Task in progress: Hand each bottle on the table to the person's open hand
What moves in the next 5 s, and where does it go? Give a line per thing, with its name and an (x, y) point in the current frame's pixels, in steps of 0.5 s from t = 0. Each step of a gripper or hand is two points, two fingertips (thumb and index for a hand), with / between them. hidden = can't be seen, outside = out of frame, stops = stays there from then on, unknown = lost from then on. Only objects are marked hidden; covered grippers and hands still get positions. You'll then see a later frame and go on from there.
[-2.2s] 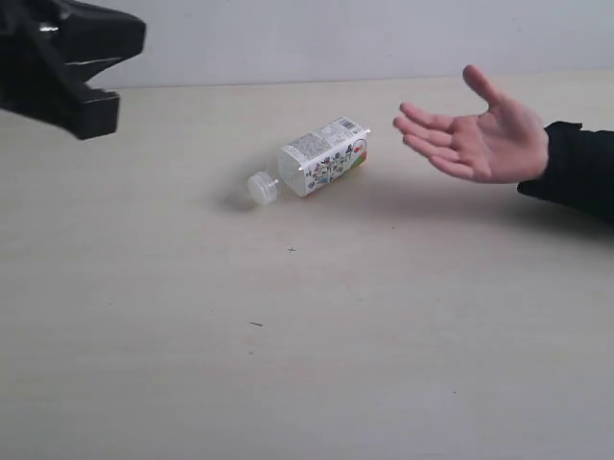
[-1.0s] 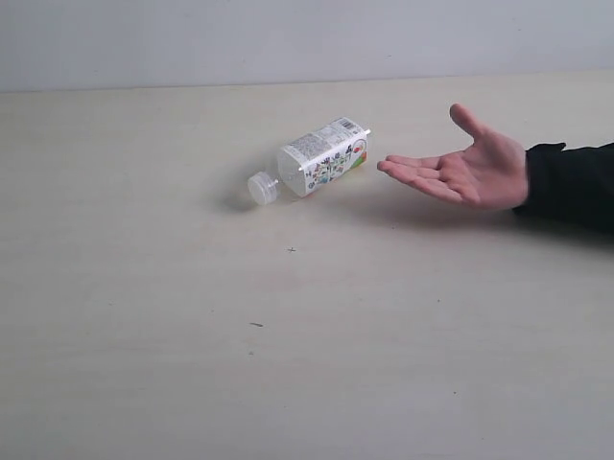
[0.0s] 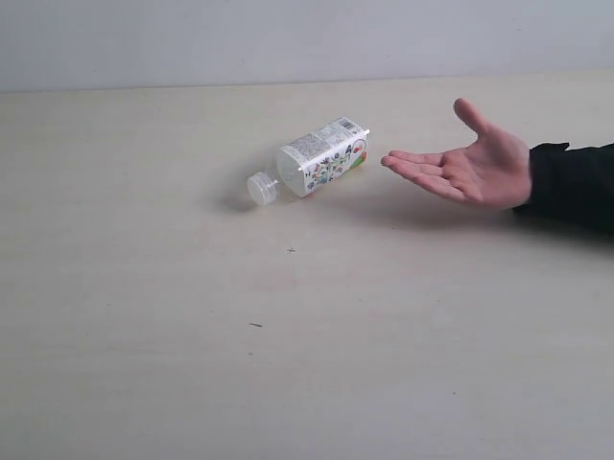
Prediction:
clear plastic bottle with white label: (313, 161) (313, 161) (313, 161) (313, 161) (313, 161) (313, 161) (313, 161) (317, 130) (326, 56) (380, 82) (433, 109)
robot's left gripper: outside outside (232, 16)/(233, 17) (260, 104)/(271, 115) (305, 91)/(339, 144) (314, 127)/(346, 181) (311, 141)/(344, 194) (316, 147)/(337, 182) (345, 40)/(343, 90) (333, 81)/(316, 128) (438, 108)/(399, 158)

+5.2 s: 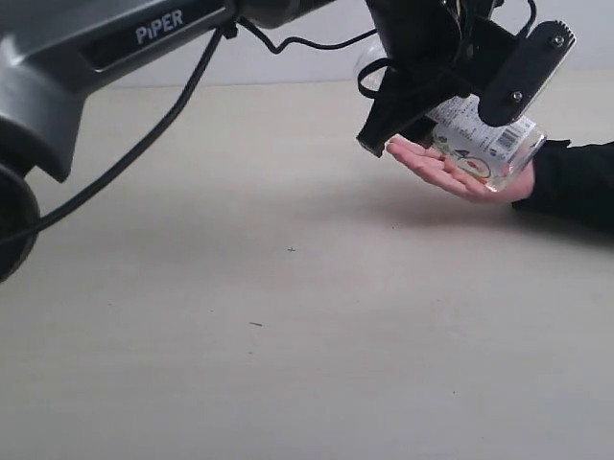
clear plastic bottle with white label: (455, 120) (472, 155) (462, 147) (470, 147) (484, 113) (564, 31) hidden hidden hidden hidden hidden
person's hand in black sleeve: (460, 101)/(393, 141) (465, 96)/(396, 129) (470, 103)/(403, 153) (472, 103)/(403, 156) (480, 73)/(412, 111) (552, 3)/(492, 25) outside outside outside outside outside
robot's left gripper: (486, 98)/(440, 148) (530, 137)/(476, 174) (509, 132)/(462, 171) (525, 86)/(467, 170) outside/(453, 101) (113, 128)/(186, 177) (133, 174)/(195, 148) (105, 229)/(176, 204) (108, 220)/(178, 189) (106, 219)/(176, 190) (119, 213)/(165, 195)

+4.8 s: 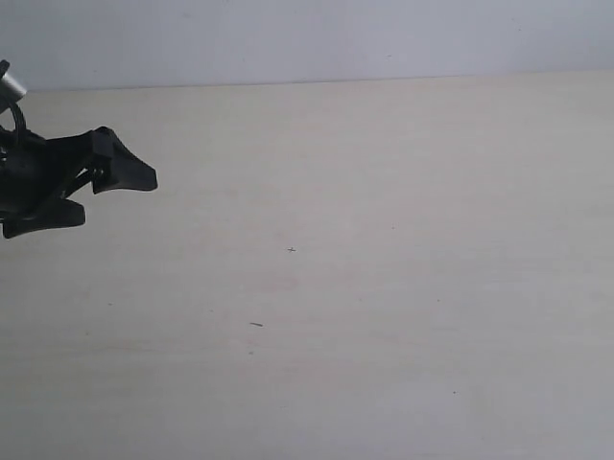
robot's left gripper: (102, 216)/(173, 190) (154, 209)/(158, 207) (157, 199)/(161, 197) outside outside outside outside outside outside stops

